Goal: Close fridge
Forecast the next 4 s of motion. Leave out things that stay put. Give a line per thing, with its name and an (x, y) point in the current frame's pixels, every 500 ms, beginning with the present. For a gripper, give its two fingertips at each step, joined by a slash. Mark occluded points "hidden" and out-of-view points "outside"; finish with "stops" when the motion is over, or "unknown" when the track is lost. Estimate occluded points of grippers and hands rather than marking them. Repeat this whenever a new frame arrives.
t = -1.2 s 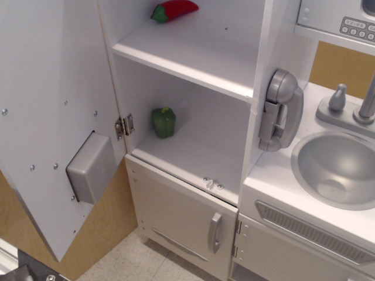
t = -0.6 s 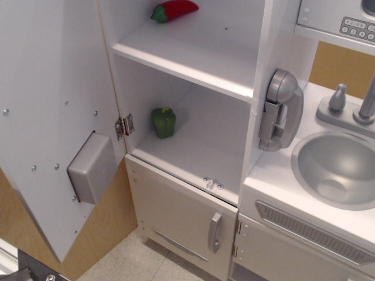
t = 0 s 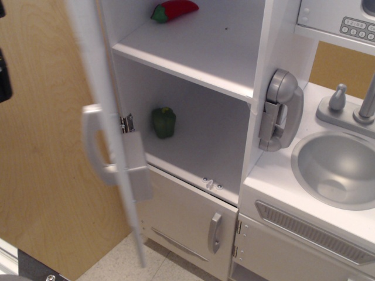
white upper fridge door: (109, 115) (154, 104) (168, 98) (171, 97) (172, 96) (175, 94) (178, 92) (180, 90) (180, 90)
black gripper: (0, 81)/(2, 100) (19, 70)/(53, 88) (62, 48)/(100, 62) (93, 32)/(133, 44) (103, 23)/(143, 34) (106, 19)/(147, 29) (109, 14)/(151, 23) (112, 11)/(154, 19) (112, 11)/(154, 19)

